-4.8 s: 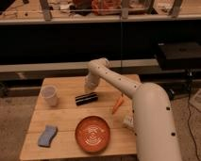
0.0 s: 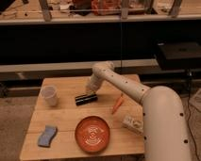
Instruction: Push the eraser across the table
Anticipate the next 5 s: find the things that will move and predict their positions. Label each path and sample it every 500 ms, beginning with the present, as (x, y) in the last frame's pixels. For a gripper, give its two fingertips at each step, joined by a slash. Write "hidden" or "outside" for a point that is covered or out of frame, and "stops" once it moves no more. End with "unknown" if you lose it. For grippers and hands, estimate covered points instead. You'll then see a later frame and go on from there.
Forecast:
robot's right gripper: (87, 93)/(86, 92) (85, 93)/(84, 91) (84, 92)/(83, 91) (83, 93)/(83, 92) (84, 94)/(83, 93) (84, 95)/(84, 94) (85, 95)/(84, 94) (86, 95)/(85, 94) (86, 96)/(86, 95) (88, 96)/(87, 95) (90, 96)/(89, 95)

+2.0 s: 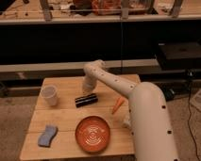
robot's right gripper: (84, 94)/(83, 93) (84, 95)/(84, 94) (85, 95)/(84, 94) (86, 95)/(85, 94) (86, 96)/(86, 95) (88, 96)/(87, 95) (90, 96)/(89, 95) stops

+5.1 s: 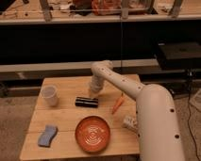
robot's right gripper: (90, 97)/(89, 96) (90, 97)/(89, 97) (89, 98)/(88, 97) (89, 98)/(88, 97) (89, 99)/(88, 98) (89, 99)/(88, 98) (89, 100)/(88, 99) (90, 100)/(89, 100) (90, 101)/(89, 100) (92, 101)/(91, 101) (94, 102)/(92, 101)

